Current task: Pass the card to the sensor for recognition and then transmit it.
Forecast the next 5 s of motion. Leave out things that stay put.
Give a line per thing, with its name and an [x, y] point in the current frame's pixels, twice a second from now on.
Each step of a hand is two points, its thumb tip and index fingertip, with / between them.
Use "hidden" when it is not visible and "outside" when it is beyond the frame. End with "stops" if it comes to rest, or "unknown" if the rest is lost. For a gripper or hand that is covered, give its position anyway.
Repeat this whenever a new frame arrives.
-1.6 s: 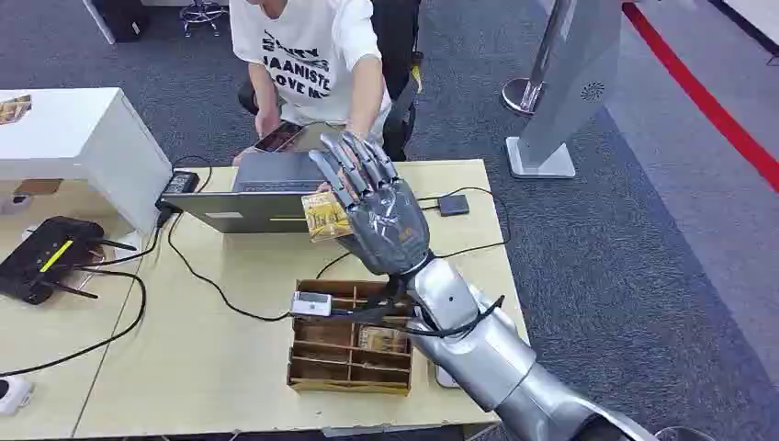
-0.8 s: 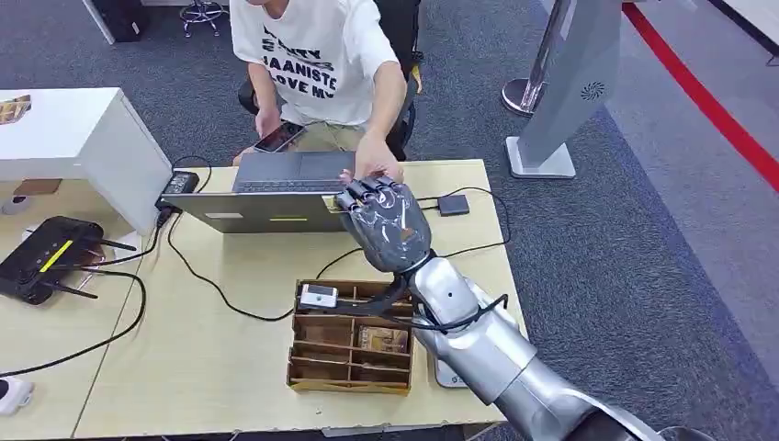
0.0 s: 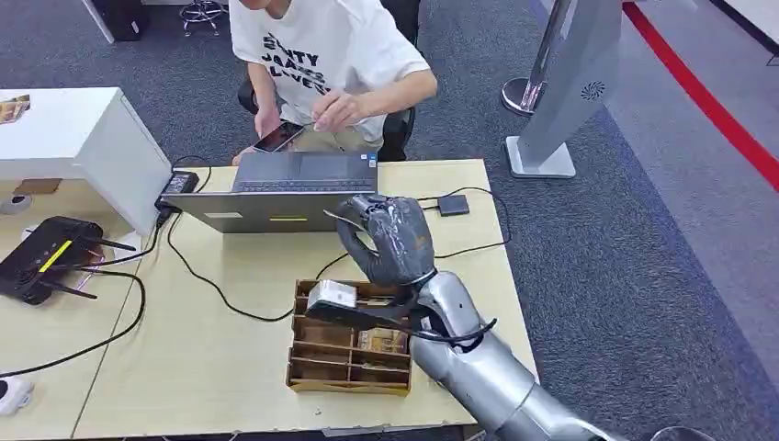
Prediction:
yellow printed card: [347, 220] [378, 250] [409, 280] [439, 309] [457, 313] [471, 318] [472, 325] [470, 329] [466, 339] [461, 348] [464, 354]
gray robot hand: [341, 223]/[347, 214] [377, 252]/[385, 243] [414, 281]/[423, 271] [450, 309]/[461, 300] [467, 312]/[478, 304] [480, 316]/[489, 307] [480, 325]/[491, 316] [476, 329]/[487, 319] [474, 336]/[485, 326] [472, 344]/[483, 333] [473, 347]/[484, 336]
human hand on the right: [315, 117]/[316, 127] [331, 128]/[334, 136] [347, 138]/[352, 145] [363, 149]/[370, 154] [350, 148]/[356, 154] [342, 151]/[349, 157] [326, 152]/[335, 158] [313, 152]/[321, 158] [327, 152]/[335, 158] [342, 152]/[349, 158] [330, 152]/[338, 158]

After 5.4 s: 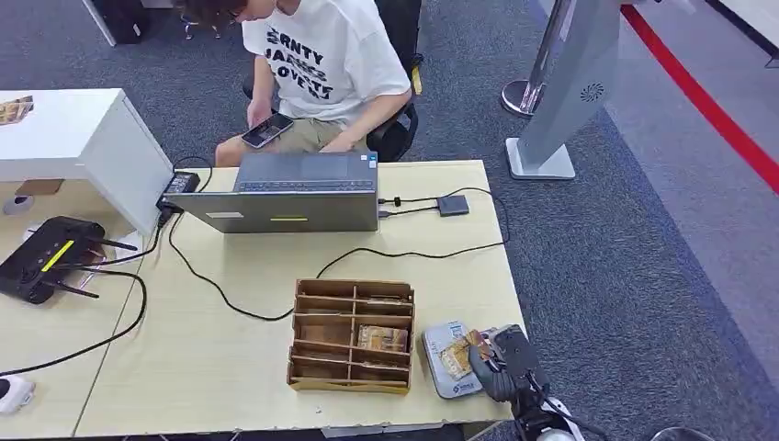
yellow printed card: [464, 355] [464, 355] [464, 355] [464, 355] [461, 345] [460, 311] [466, 299] [448, 287] [373, 228] [340, 180] [332, 178]
black smartphone: [268, 129] [274, 130] [285, 137] [287, 139] [286, 139] stops
gray robot hand: [473, 348]/[484, 337] [472, 348]/[484, 337] [472, 349]/[484, 337] [472, 350]/[484, 337] [470, 340]/[482, 331] [471, 311]/[484, 300] [478, 300]/[489, 290] [459, 288]/[467, 278] [371, 236]/[367, 221] [339, 193]/[329, 174] [340, 191]/[325, 169]
human hand on the left: [253, 125]/[265, 129] [260, 128]/[273, 132] [271, 136]/[283, 138] [273, 138]/[285, 139] [271, 139]/[284, 139] [271, 139]/[284, 139] [276, 138]/[282, 140] [281, 137]/[278, 142] [266, 140]/[278, 140] stops
human hand on the right: [320, 152]/[329, 158] [325, 152]/[333, 158] [340, 152]/[348, 158] [346, 152]/[353, 158] [346, 152]/[353, 158] [346, 152]/[353, 158] [346, 152]/[353, 158] [338, 142]/[343, 148] [316, 112]/[315, 119] [345, 157]/[359, 169] [351, 156]/[365, 167]

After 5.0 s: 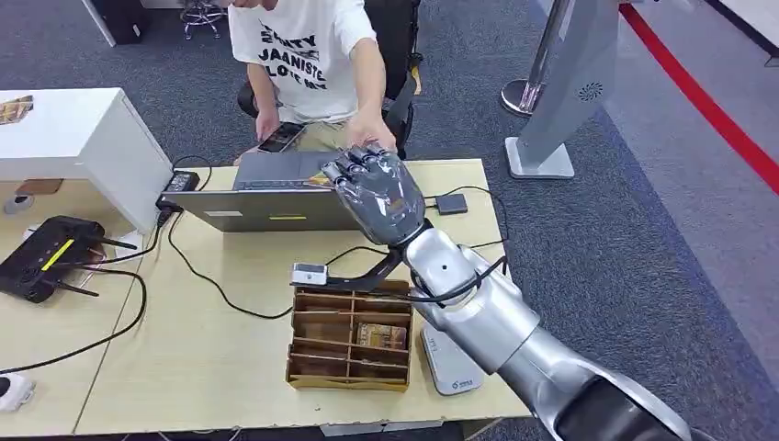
yellow printed card: [332, 178] [414, 144] [415, 145] [329, 139] hidden hidden hidden hidden hidden hidden hidden
gray robot hand: [340, 191]/[325, 169] [335, 219]/[301, 149] [321, 281]/[354, 194] [324, 318]/[360, 228] [326, 329]/[347, 242] [333, 314]/[331, 259] [348, 302]/[342, 292] [354, 309]/[353, 291] [364, 309]/[363, 291] [373, 309]/[373, 290] [382, 309]/[383, 290]
human hand on the right: [351, 156]/[365, 167] [410, 138]/[419, 143] [407, 145]/[419, 140] [325, 133]/[333, 140] [316, 141]/[324, 147] [307, 136]/[307, 146] [312, 143]/[318, 150] [310, 143]/[316, 149] [312, 141]/[318, 147] stops

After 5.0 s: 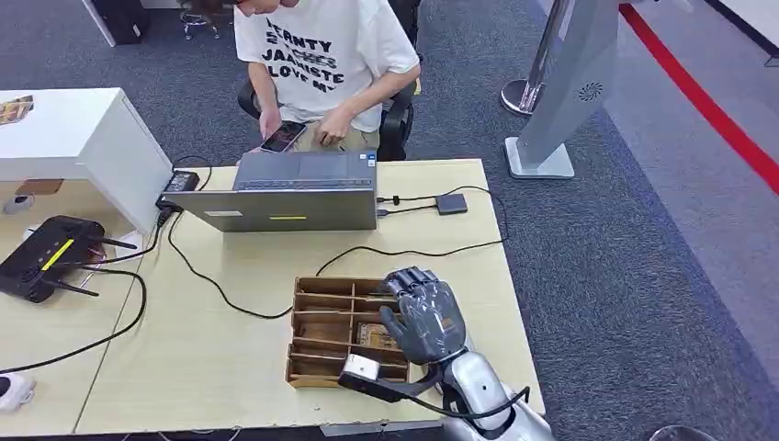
yellow printed card: [386, 298] [386, 298] [387, 296] [389, 293] [390, 287] [391, 272] [392, 256] [382, 244] [366, 250] [332, 325] [298, 400]
black smartphone: [284, 138] [284, 138] [284, 138] [284, 138] [284, 138] [284, 138] [284, 138] [274, 133] [266, 130] [271, 132] [276, 135]
gray robot hand: [382, 309]/[383, 290] [384, 309]/[385, 289] [388, 304]/[390, 287] [391, 298]/[391, 287] [395, 295]/[395, 283] [402, 285]/[402, 272] [410, 275]/[410, 262] [399, 267]/[397, 252] [381, 260]/[379, 240] [357, 256]/[355, 218] [333, 252]/[331, 196]
human hand on the left: [267, 138]/[279, 139] [267, 138]/[279, 139] [267, 138]/[279, 139] [267, 138]/[279, 139] [267, 138]/[279, 139] [267, 138]/[279, 139] [267, 138]/[279, 139] [257, 132]/[270, 135] [249, 127]/[263, 132] [254, 130]/[268, 134] [259, 133]/[273, 136]
human hand on the right: [315, 138]/[323, 144] [317, 140]/[323, 147] [316, 141]/[323, 149] [318, 139]/[325, 147] [329, 139]/[336, 147] [349, 144]/[358, 154] [369, 150]/[380, 161] [366, 171]/[376, 182] [360, 187]/[368, 199] [363, 165]/[370, 186] [366, 143]/[371, 174]

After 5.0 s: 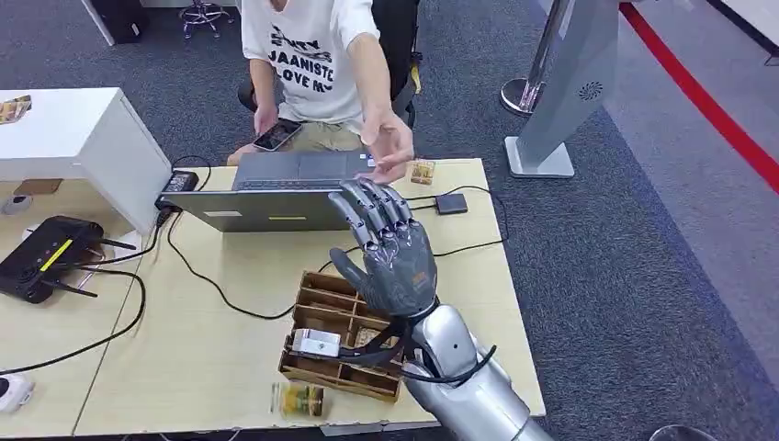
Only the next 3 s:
yellow printed card: [12, 108] [12, 108] [12, 108] [12, 111] [11, 113] [82, 78] [139, 50]
black smartphone: [276, 135] [277, 135] [261, 115] [234, 118] [204, 129] [219, 137] [231, 143]
gray robot hand: [333, 252]/[331, 196] [347, 237]/[343, 218] [356, 240]/[352, 229] [356, 266]/[356, 253] [354, 297]/[359, 281] [345, 337]/[346, 319] [337, 369]/[336, 348]
human hand on the left: [259, 133]/[273, 136] [259, 133]/[273, 136] [242, 111]/[256, 117] [215, 115]/[229, 122] [186, 127]/[201, 134] [202, 133]/[214, 142] [214, 139]/[225, 149]
human hand on the right: [366, 143]/[371, 174] [361, 174]/[373, 203] [390, 196]/[399, 215] [227, 166]/[226, 172] [12, 123]/[1, 117] [87, 84]/[81, 75] [147, 52]/[145, 41]

